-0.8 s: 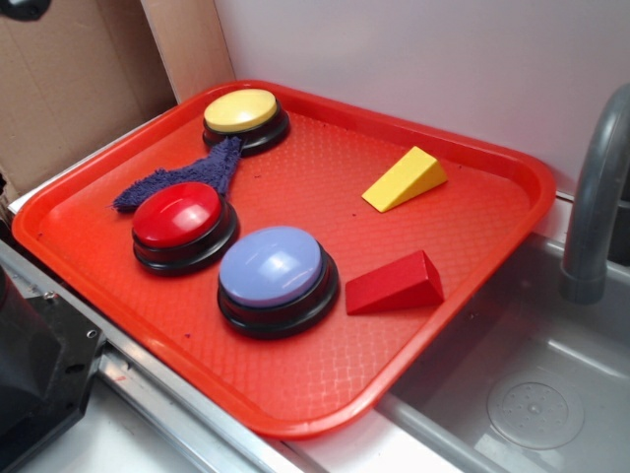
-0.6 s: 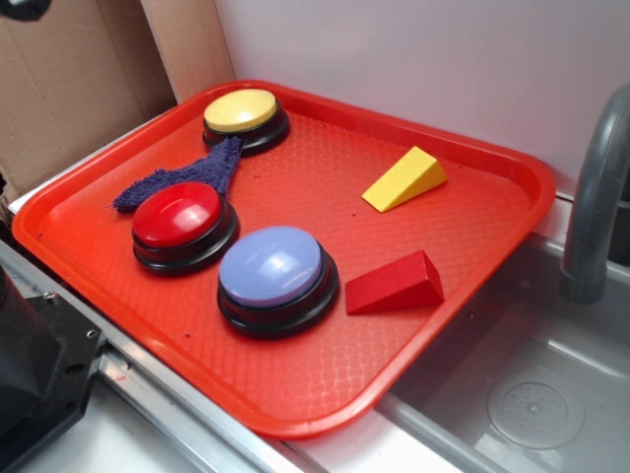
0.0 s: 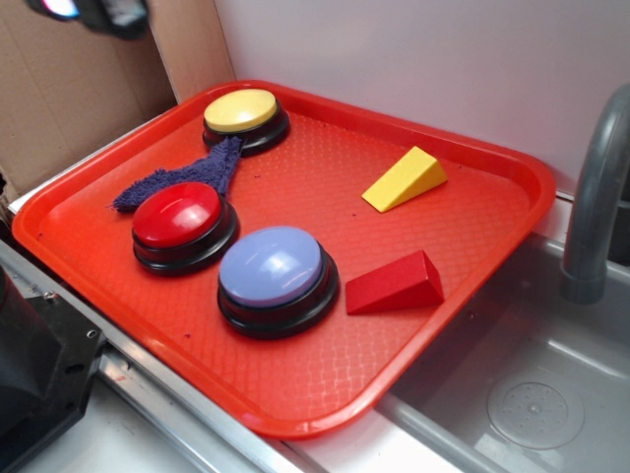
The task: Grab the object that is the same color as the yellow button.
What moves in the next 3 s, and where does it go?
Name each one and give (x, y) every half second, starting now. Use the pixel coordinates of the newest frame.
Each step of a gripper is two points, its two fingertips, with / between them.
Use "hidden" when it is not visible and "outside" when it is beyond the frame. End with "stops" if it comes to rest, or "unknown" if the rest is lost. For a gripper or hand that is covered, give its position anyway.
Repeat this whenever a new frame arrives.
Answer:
yellow wedge block: (406, 179) (406, 179) (406, 179) (408, 181) (413, 183) (409, 181) (380, 135)
robot's right gripper: (76, 24)/(128, 35) (230, 77)/(296, 89) (342, 115)/(403, 128) (394, 155)/(452, 173) (408, 171)/(463, 193) (406, 172)/(449, 187) (377, 135)/(424, 148)

